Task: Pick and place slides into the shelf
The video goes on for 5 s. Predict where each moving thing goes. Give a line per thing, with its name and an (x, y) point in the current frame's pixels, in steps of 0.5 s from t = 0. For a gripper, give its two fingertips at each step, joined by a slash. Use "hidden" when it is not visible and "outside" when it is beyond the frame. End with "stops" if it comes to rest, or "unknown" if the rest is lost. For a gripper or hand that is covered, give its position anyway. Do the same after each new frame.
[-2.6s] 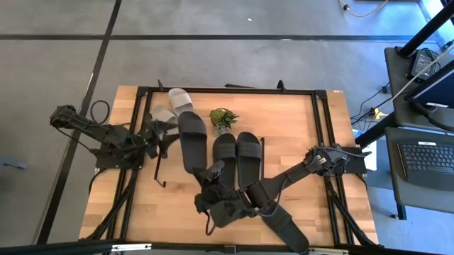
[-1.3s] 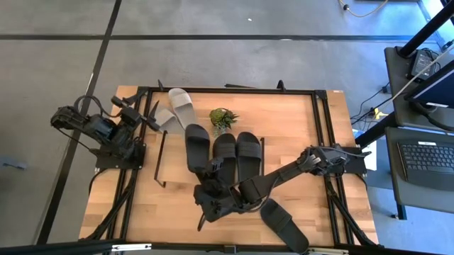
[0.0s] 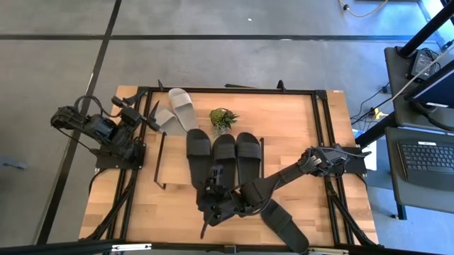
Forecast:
robot's left gripper: (145, 91)/(159, 101) (144, 91)/(158, 100) (147, 94)/(161, 103) (149, 95)/(162, 105) (147, 95)/(161, 104) (146, 95)/(160, 103) (147, 95)/(161, 104) (159, 96)/(172, 107) (191, 114)/(193, 130) (184, 105)/(188, 119) (182, 111)/(186, 124)
robot's right gripper: (197, 189)/(198, 181) (198, 186)/(198, 178) (198, 150)/(198, 147) (220, 124)/(220, 124) (233, 103)/(233, 103) (230, 76)/(230, 76) (239, 82)/(239, 82) (260, 106)/(260, 106) (263, 117)/(263, 117) stops

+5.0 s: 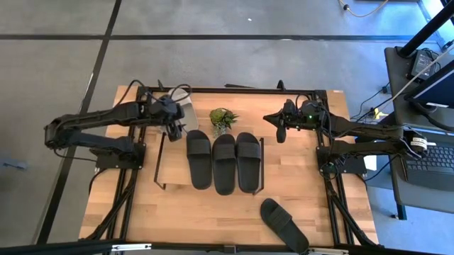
black slide sandal: (199, 159) (199, 159) (200, 161) (201, 163) (201, 164) (201, 165) (202, 166) (202, 166) stops
robot's left gripper: (182, 111)/(186, 124) (185, 116)/(188, 129) (189, 121)/(191, 135) (190, 122)/(192, 135) (189, 114)/(193, 127) (192, 118)/(194, 132) (194, 122)/(195, 136) (194, 118)/(196, 132) (195, 119)/(196, 133) (196, 124)/(197, 139) (199, 127)/(199, 141)

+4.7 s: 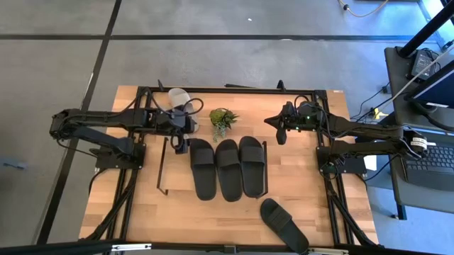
robot's left gripper: (197, 124)/(198, 139) (199, 123)/(199, 138) (201, 132)/(199, 147) (201, 133)/(199, 148) (201, 134)/(199, 149) (200, 141)/(197, 156) (200, 143)/(196, 158) (200, 147)/(195, 162) (198, 148)/(193, 163) (189, 134)/(186, 150) (175, 121)/(176, 137)
robot's right gripper: (264, 121)/(264, 121) (264, 121)/(264, 121) (261, 124)/(261, 124) (251, 149)/(251, 149) (230, 183)/(230, 183) (219, 177)/(219, 177) (217, 170)/(217, 170) (217, 165)/(217, 165) (218, 162)/(218, 161) (243, 154)/(243, 154) (271, 178)/(272, 178)

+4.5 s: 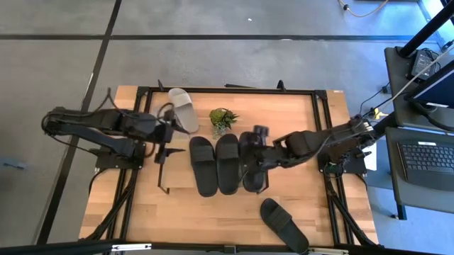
robot's left gripper: (189, 134)/(186, 150) (175, 121)/(176, 137) (171, 116)/(175, 131) stops
robot's right gripper: (243, 154)/(243, 154) (271, 178)/(272, 178) (281, 193)/(281, 192) (278, 207)/(280, 199) (289, 230)/(288, 217) (295, 229)/(292, 216) (291, 225)/(287, 213) (289, 227)/(286, 215) (288, 228)/(286, 216) (286, 231)/(283, 219) (279, 224)/(277, 213)

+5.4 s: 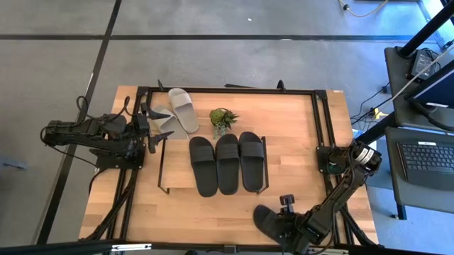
black slide sandal: (280, 229) (268, 216) (255, 202) (238, 179) (219, 132) (220, 113) (222, 106) (219, 110) (219, 112) stops
robot's left gripper: (171, 116)/(175, 131) (171, 116)/(175, 131) (171, 116)/(175, 131) (171, 117)/(175, 132) (171, 108)/(176, 124) (180, 96)/(188, 109) (188, 99)/(194, 109) (191, 98)/(197, 108) (191, 98)/(198, 108) (192, 99)/(198, 109) (195, 103)/(198, 109)
robot's right gripper: (279, 220)/(278, 214) (282, 219)/(282, 218) (269, 211)/(269, 210) (235, 166)/(236, 165) (217, 115)/(217, 114) (219, 98)/(219, 98) (221, 93)/(221, 93) (218, 98)/(218, 97) (218, 101)/(218, 101) stops

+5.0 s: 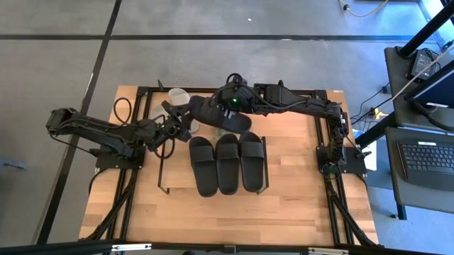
black slide sandal: (220, 114) (221, 115) (211, 120) (201, 126) (190, 134) (182, 150) (182, 156) stops
robot's left gripper: (195, 103)/(198, 109) (197, 108)/(198, 109) (195, 108)/(196, 109) (187, 109)/(188, 111) (172, 121)/(172, 122) (169, 134)/(169, 135) (171, 140)/(171, 141) stops
robot's right gripper: (217, 102)/(217, 102) (217, 104)/(217, 102) (217, 111)/(218, 104) (228, 115)/(233, 98) (238, 119)/(243, 102) (238, 119)/(243, 103) (234, 128)/(239, 112) (216, 157)/(217, 140) (210, 183)/(211, 166) (198, 187)/(197, 172) (197, 178)/(197, 175)

